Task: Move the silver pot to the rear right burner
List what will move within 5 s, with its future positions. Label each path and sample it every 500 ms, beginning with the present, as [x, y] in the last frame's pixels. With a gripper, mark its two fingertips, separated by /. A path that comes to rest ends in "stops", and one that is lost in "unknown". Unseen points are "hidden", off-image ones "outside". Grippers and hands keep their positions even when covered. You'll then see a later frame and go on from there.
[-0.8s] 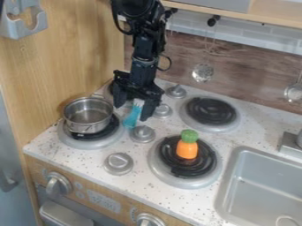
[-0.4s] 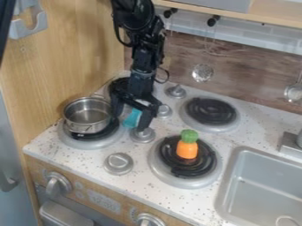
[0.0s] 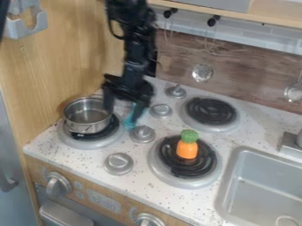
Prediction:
silver pot: [88, 115] [87, 115] [83, 117] [78, 118] [114, 113] [158, 109] [193, 109] [206, 106] [212, 100] [213, 103] [213, 104]
black robot gripper: [108, 112]/[133, 123] [92, 110]/[118, 118] [93, 118]/[110, 124] [95, 126]/[102, 131] [131, 124]/[136, 128] [174, 121]/[178, 125] [206, 122]/[210, 126] [219, 119]/[223, 123] [224, 115]/[228, 118] [213, 112]/[228, 125] [205, 103]/[226, 118]

